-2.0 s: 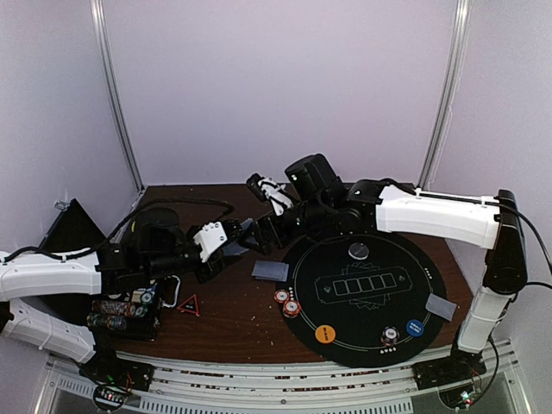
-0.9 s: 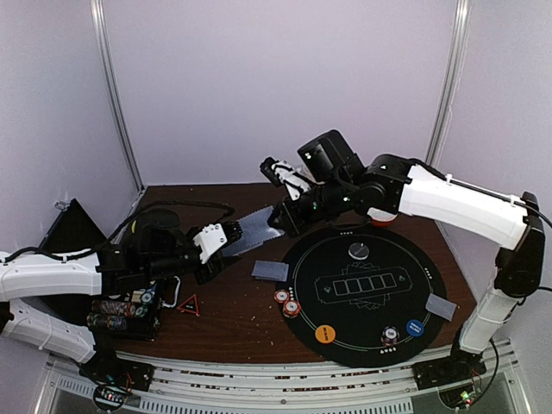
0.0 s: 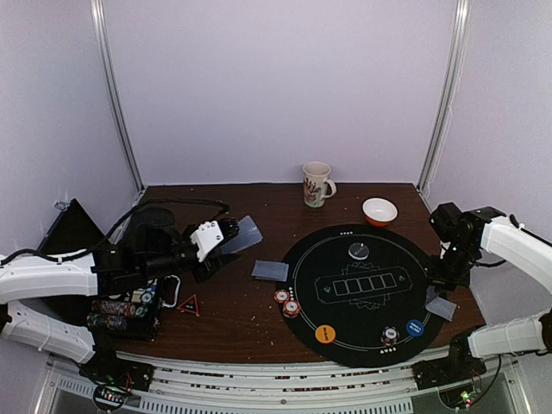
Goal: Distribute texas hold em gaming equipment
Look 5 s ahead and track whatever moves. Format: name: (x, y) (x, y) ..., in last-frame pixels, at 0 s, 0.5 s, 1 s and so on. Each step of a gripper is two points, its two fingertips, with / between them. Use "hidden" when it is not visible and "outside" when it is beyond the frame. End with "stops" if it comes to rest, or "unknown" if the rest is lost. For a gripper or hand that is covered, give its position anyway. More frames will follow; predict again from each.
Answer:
blue-backed playing card: (435, 296) (435, 297) (434, 300) (434, 300) (438, 304) stops
red diamonds playing card: hidden hidden hidden hidden hidden hidden (241, 236) (241, 236) (243, 236) (249, 232) (287, 215)
right gripper: (434, 285)/(436, 288) (436, 287)/(438, 289) (436, 289)/(438, 291) (436, 287)/(441, 292) (429, 272)/(436, 279) (421, 226)/(421, 237) (289, 218)/(290, 226) (241, 226)/(244, 235) (243, 229)/(245, 235) (254, 226)/(255, 229) (292, 210)/(293, 215)

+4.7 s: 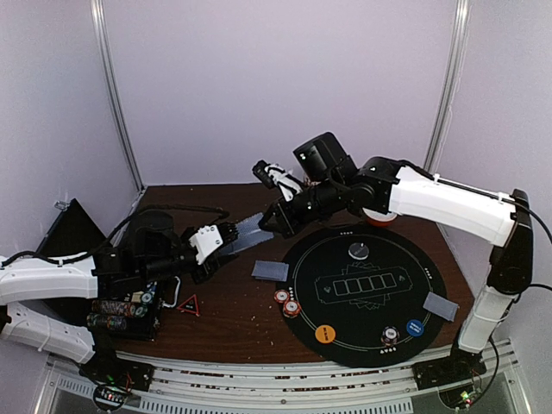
red diamonds playing card: (253, 230) (313, 204) hidden hidden hidden (321, 288) stops
red face playing card: hidden hidden hidden hidden hidden hidden (241, 237) (242, 237) (243, 236) (252, 230) hidden
right gripper: (260, 223)/(260, 227) (317, 200)/(318, 205) (324, 233)/(327, 238) (317, 268)/(319, 273) (315, 286)/(317, 292) (309, 292)/(310, 300) (273, 233)/(274, 239) (240, 222)/(241, 228) (246, 232)/(246, 238) (262, 227)/(263, 231) (312, 242)/(314, 246)

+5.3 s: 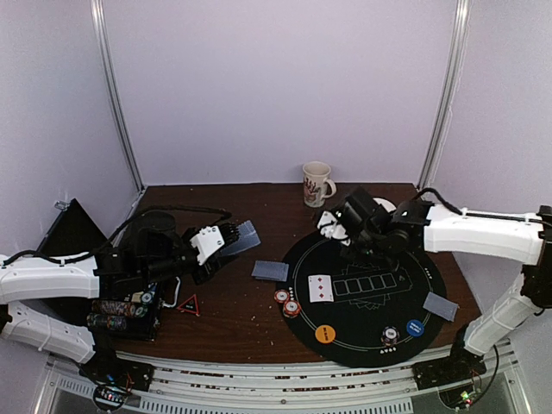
red face playing card: hidden (325, 256) (332, 268) (339, 280) (342, 285) stops
black clubs playing card: hidden hidden hidden hidden hidden hidden (241, 238) (243, 238) (246, 236) (264, 225) (341, 237)
right gripper: (342, 250)/(344, 254) (337, 267)/(340, 271) (339, 279)/(340, 285) (340, 292)/(341, 299) (340, 297)/(340, 307) (306, 252)/(313, 259) (253, 226)/(257, 232) (243, 227)/(245, 231) (252, 230)/(252, 234) (273, 218)/(274, 222) (347, 234)/(349, 238)

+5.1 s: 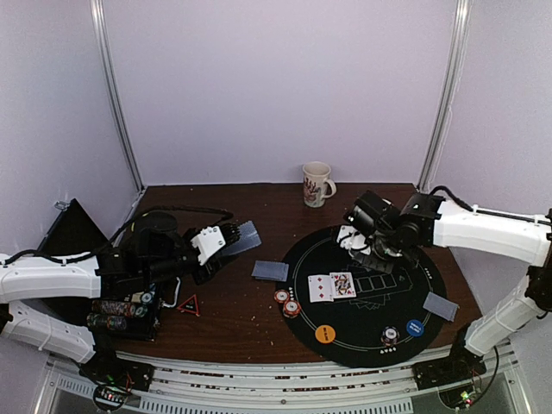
black clubs playing card: (367, 257) (342, 260) (344, 282) (360, 283) (362, 283) stops
blue-backed playing card: hidden hidden hidden hidden hidden hidden (241, 238) (241, 238) (243, 238) (245, 237) (265, 223)
right gripper: (369, 258)/(372, 262) (355, 269)/(357, 273) (356, 295)/(357, 301) (358, 294)/(359, 301) (335, 267)/(336, 274) (311, 239)/(313, 245) (287, 211)/(290, 217) (259, 222)/(261, 228) (248, 230)/(248, 235) (251, 231)/(252, 235) (274, 217)/(275, 221)

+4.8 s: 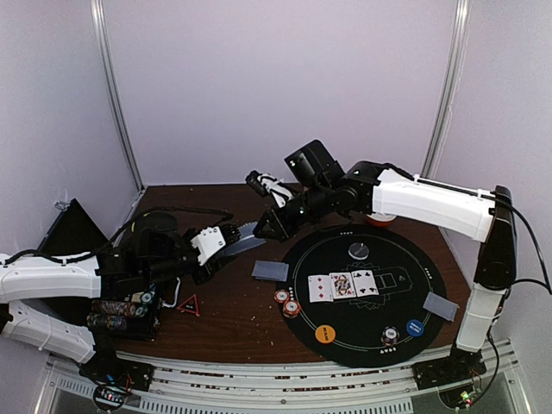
blue-backed playing card: (246, 236) (288, 213) (394, 254) (390, 274) (387, 277) stops
right gripper: (254, 231)/(254, 235) (298, 207)/(299, 211) (401, 260)/(401, 264) (394, 277)/(394, 282) (392, 279)/(392, 284) (390, 282)/(390, 287) (361, 272)/(361, 277) (306, 252)/(308, 258) (252, 232)/(254, 238) (234, 236)/(238, 243) (250, 232)/(251, 236)

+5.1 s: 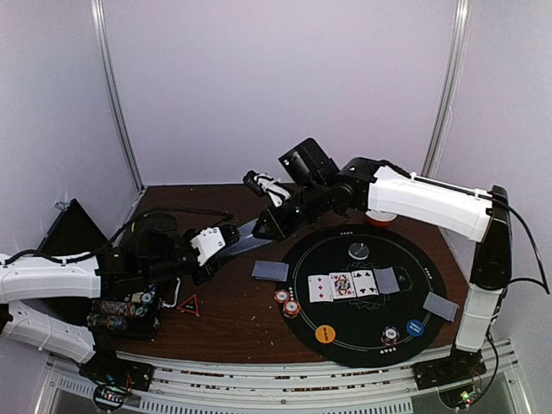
blue-backed card deck: (240, 239) (240, 239) (240, 239) (240, 239) (240, 239) (240, 239) (240, 239) (240, 239) (240, 239) (246, 244) (229, 240)
blue-backed playing card: (251, 235) (293, 219) (405, 249) (412, 271) (411, 276) (409, 277) stops
right gripper: (252, 232)/(253, 235) (297, 214)/(298, 218) (410, 254)/(411, 258) (416, 274)/(417, 278) (415, 277)/(416, 282) (412, 277)/(412, 283) (411, 276)/(412, 283) (413, 275)/(415, 284) (415, 272)/(418, 282) (422, 216)/(420, 229) (418, 194)/(416, 212)

